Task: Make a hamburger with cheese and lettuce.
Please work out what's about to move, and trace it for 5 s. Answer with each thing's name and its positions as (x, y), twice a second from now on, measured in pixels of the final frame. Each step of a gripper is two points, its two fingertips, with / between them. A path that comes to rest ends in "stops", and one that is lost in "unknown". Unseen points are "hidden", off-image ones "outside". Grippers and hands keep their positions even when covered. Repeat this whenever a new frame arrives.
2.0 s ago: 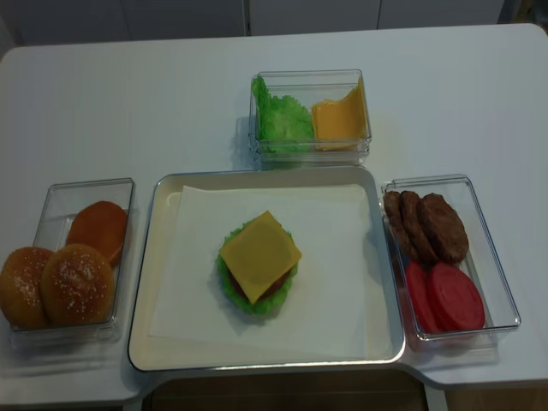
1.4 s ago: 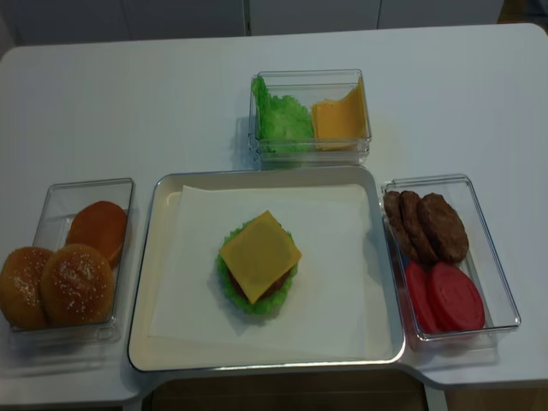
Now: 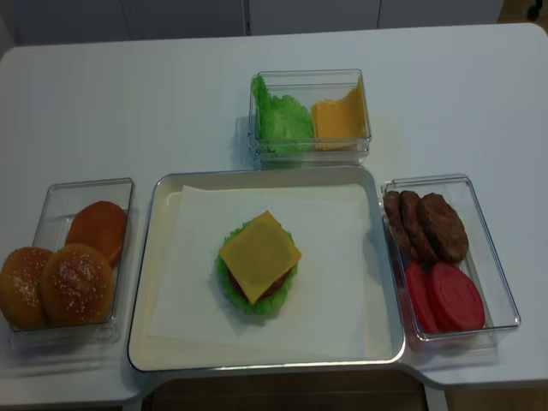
black robot gripper: outside outside outside outside outside outside (13, 242)/(0, 269) (16, 248)/(1, 273) (20, 253)/(3, 275) (25, 257)/(5, 276) (29, 260)/(7, 277)

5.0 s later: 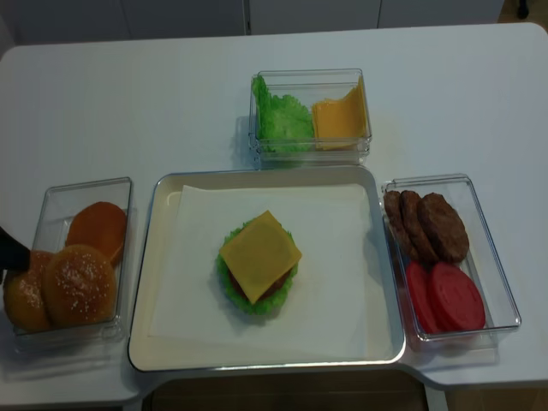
sesame top bun: (36, 291) (35, 292) (34, 292) (33, 289) (32, 287) (32, 272) (33, 242) (32, 182) (73, 150) (139, 161) (199, 177)
black robot gripper: (29, 260)/(7, 277) (28, 259)/(9, 275) (27, 259)/(10, 272) (25, 256)/(10, 269) (23, 253)/(9, 266) (22, 237)/(9, 250) (20, 207)/(8, 220) (12, 147)/(3, 161) (53, 114)/(45, 128) (122, 123)/(114, 136) (184, 136)/(174, 150)

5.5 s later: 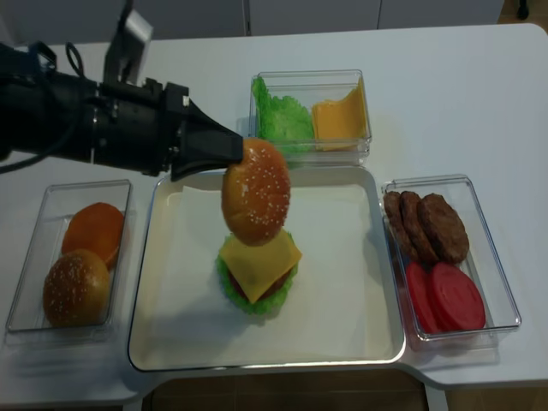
sesame top bun: (256, 192) (264, 204) (264, 217) (265, 226) (265, 233) (265, 238) (260, 232) (260, 233) (262, 249) stops
burger stack with lettuce, patty and cheese: (259, 265) (259, 265) (259, 265) (259, 265) (259, 265) (259, 265) (259, 265) (259, 265) (264, 274) stops
black robot gripper: (242, 149)/(233, 163) (250, 163)/(240, 176) (248, 176)/(240, 189) (248, 185)/(240, 198) (249, 192)/(241, 206) (249, 198)/(240, 211) (244, 193)/(235, 207) (244, 194)/(235, 208) (243, 213)/(235, 226) (244, 213)/(236, 226) (244, 208)/(236, 222)

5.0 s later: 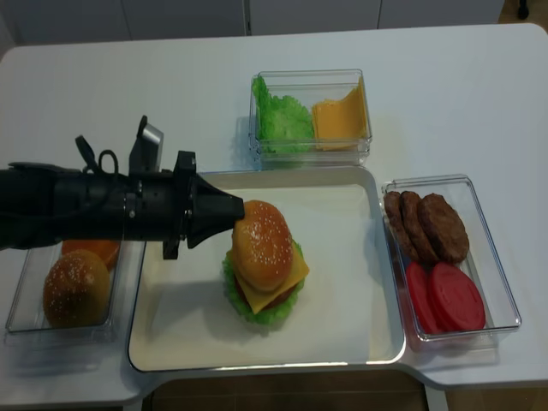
sesame top bun: (263, 246) (264, 250) (264, 255) (271, 262) (274, 266) (273, 268) (273, 269) (277, 272) (280, 269) (281, 267) (283, 264)
burger stack with lettuce, patty and cheese: (265, 276) (266, 278) (268, 281) (276, 286) (280, 289) (280, 289) (281, 289) (285, 291) stops
white paper sheet: (269, 280) (270, 282) (272, 285) (280, 289) (284, 291) (284, 291) (285, 292) (289, 293) stops
black robot gripper: (244, 208)/(236, 222) (244, 213)/(236, 227) (243, 219)/(236, 232) (249, 226)/(241, 241) (254, 231)/(244, 248) (256, 233)/(244, 253) (259, 236)/(244, 257) (264, 241)/(247, 261) (267, 233)/(251, 255) (268, 230)/(253, 249) (269, 228)/(255, 245)

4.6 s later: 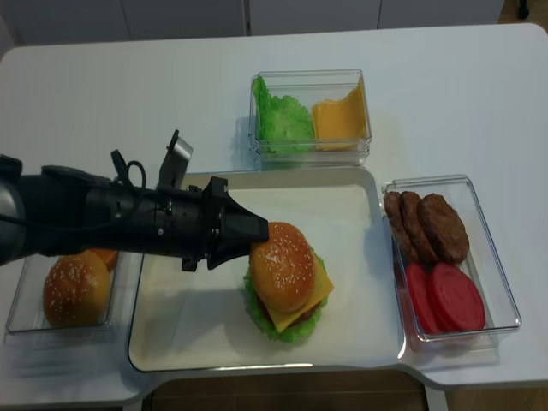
sesame top bun: (282, 266) (283, 263) (285, 252) (289, 249) (291, 256) (289, 262) (289, 264) (289, 267) (289, 272) stops
black robot gripper: (268, 229)/(253, 248) (270, 227)/(256, 243) (273, 214)/(260, 231) (276, 212)/(263, 228) (278, 219)/(265, 235) (277, 225)/(263, 241) (275, 226)/(261, 242) (274, 229)/(260, 248) (273, 232)/(258, 253) (274, 228)/(254, 251) (271, 227)/(250, 249)

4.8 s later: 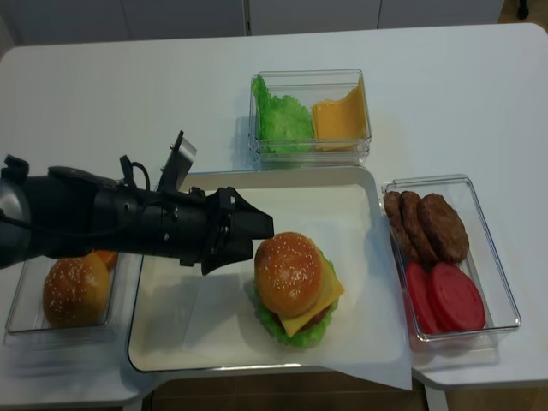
black robot gripper: (273, 227)/(253, 250) (267, 228)/(246, 248) (265, 216)/(242, 234) (248, 221)/(223, 230) (236, 253)/(214, 255) (244, 270)/(224, 271) (251, 273)/(233, 274) (252, 273)/(233, 275) (252, 275)/(233, 277) stops

